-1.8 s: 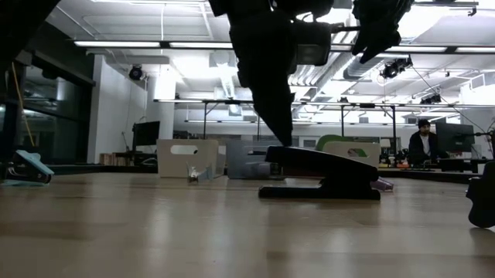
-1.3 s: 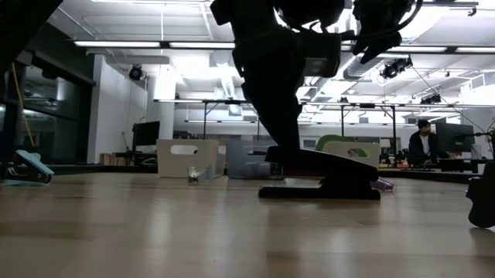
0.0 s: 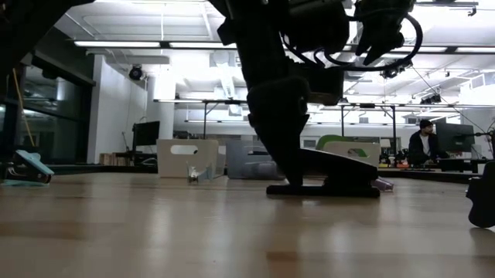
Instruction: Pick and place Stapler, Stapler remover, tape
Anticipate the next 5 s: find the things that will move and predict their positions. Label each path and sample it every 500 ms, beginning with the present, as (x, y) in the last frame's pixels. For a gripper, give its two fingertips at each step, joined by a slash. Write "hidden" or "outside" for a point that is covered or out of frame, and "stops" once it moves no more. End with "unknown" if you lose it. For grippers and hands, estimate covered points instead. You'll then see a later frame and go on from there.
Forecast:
black stapler: (323, 173) (307, 160) (302, 132) (287, 114) (270, 110) (258, 113) (246, 116) (247, 136) (246, 141) (242, 149) (241, 155)
robot's left gripper: (293, 184)/(294, 185) (278, 173)/(279, 175) (278, 137)/(280, 137) (272, 110)/(275, 110) (250, 114)/(254, 115) (237, 117)/(245, 118) (236, 120)/(244, 120) (237, 136)/(246, 137) (237, 138)/(245, 139) (233, 149)/(241, 150) (228, 152)/(243, 154)

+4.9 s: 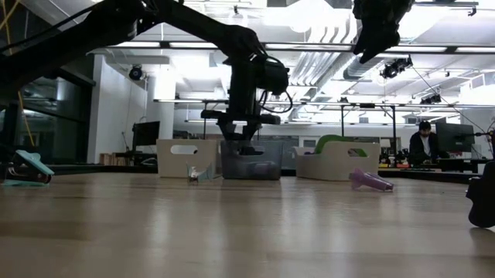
robot's left gripper: (230, 152)/(240, 154) (226, 147)/(245, 150) (229, 123)/(245, 125) (224, 96)/(237, 99) (225, 79)/(236, 81) (231, 71)/(241, 71) (259, 76)/(271, 71) (278, 82)/(290, 74) (282, 92)/(294, 82) (255, 78)/(266, 68) (226, 77)/(236, 69)
robot's right gripper: (355, 55)/(360, 63) (355, 55)/(360, 63) (355, 55)/(363, 64) (363, 70)/(376, 80) (363, 64)/(377, 79) (344, 65)/(358, 80) (342, 64)/(356, 79) (344, 63)/(358, 79) stops

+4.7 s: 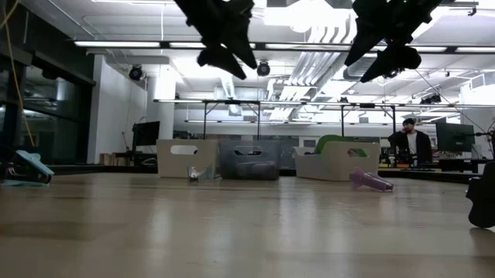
purple staple remover: (371, 181) (371, 181) (371, 181) (371, 181) (371, 181) (370, 181) (347, 139) (326, 97) (308, 55) (294, 21) (288, 13)
robot's left gripper: (245, 79)/(255, 70) (219, 73)/(228, 64) (216, 63)/(224, 53) (216, 62)/(223, 51) (214, 64)/(221, 53) (213, 61)/(220, 50) (215, 60)/(222, 49) (224, 51)/(233, 39) (233, 44)/(243, 32) (252, 38)/(261, 22) (269, 31)/(276, 13)
robot's right gripper: (346, 66)/(361, 81) (344, 69)/(360, 85) (348, 110)/(371, 121) (369, 171)/(392, 170) (358, 192)/(381, 189) (366, 192)/(374, 190) (353, 161)/(358, 161) (311, 86)/(314, 90) (288, 32)/(289, 37) (288, 17)/(288, 23) (283, 4)/(282, 11)

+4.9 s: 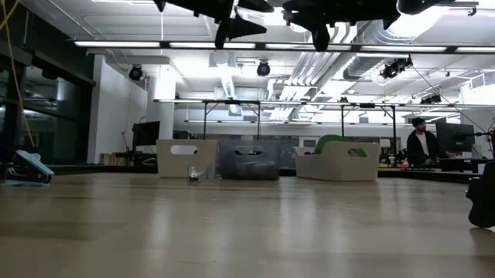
purple staple remover: (289, 14) (282, 9) (277, 7) (271, 7) (268, 9) (268, 8) (268, 8) (266, 18) (238, 58) (205, 107) (191, 142)
robot's left gripper: (267, 31)/(274, 13) (272, 21)/(279, 2) (273, 20)/outside (273, 20)/outside (273, 18)/outside (275, 12)/(278, 4) (275, 14)/(277, 7) (272, 22)/(275, 15) (247, 59)/(251, 55) (196, 115)/(202, 113) (190, 147)/(196, 146)
robot's right gripper: (284, 8)/(283, 15) (279, 2)/(278, 9) outside/(273, 6) (267, 1)/(266, 8) outside/(265, 6) outside/(265, 4) outside/(265, 6) outside/(264, 14) (282, 4)/(281, 24) (289, 15)/(289, 33) (289, 19)/(289, 37)

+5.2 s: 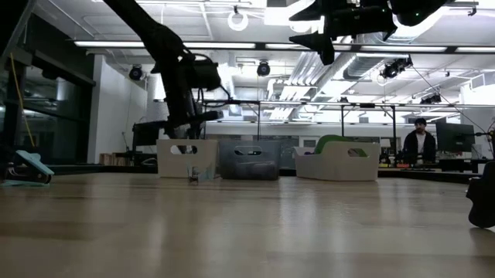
black tape dispenser: (487, 195) (487, 195) (487, 195) (487, 195) (487, 195) (487, 195) (487, 195) (487, 195) (487, 195) (481, 195) (473, 195)
robot's left gripper: (188, 156)/(194, 156) (183, 160)/(194, 159) (186, 152)/(197, 151) (186, 143)/(197, 142) (201, 119)/(211, 117) (215, 78)/(223, 75) (221, 65)/(227, 60) (225, 62)/(231, 57) stops
robot's right gripper: (289, 20)/(290, 38) (288, 20)/(289, 38) (288, 22)/(290, 40) (289, 24)/(290, 42) (290, 34)/(292, 53) (305, 58)/(313, 77) (345, 68)/(363, 87) (419, 79)/(450, 102) outside outside outside

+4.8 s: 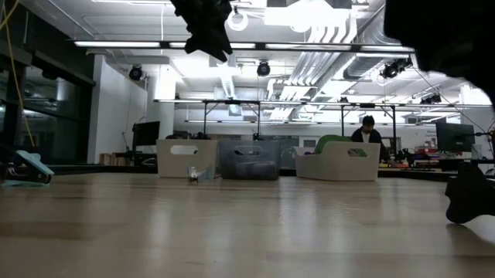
black tape dispenser: (475, 195) (470, 195) (488, 195) (487, 154) (362, 25) (331, 10) (316, 9) (300, 7) (290, 6) (287, 4) (284, 5)
robot's left gripper: (225, 61)/(230, 55) (226, 61)/(231, 54) (226, 61)/(231, 54) (226, 61)/(231, 54) (231, 57)/(236, 50) (261, 35)/(265, 25) (285, 23)/(285, 4) (285, 25)/(289, 6) (280, 35)/(287, 18) (283, 27)/(289, 9) (285, 22)/(289, 3)
robot's right gripper: outside (454, 204)/outside (479, 208)/outside (476, 170)/(489, 168) (351, 46)/(359, 49) (317, 23)/(322, 25) (289, 26)/(293, 29) (278, 8)/(280, 13) (279, 3)/(279, 9) outside/(279, 2) outside/(270, 3)

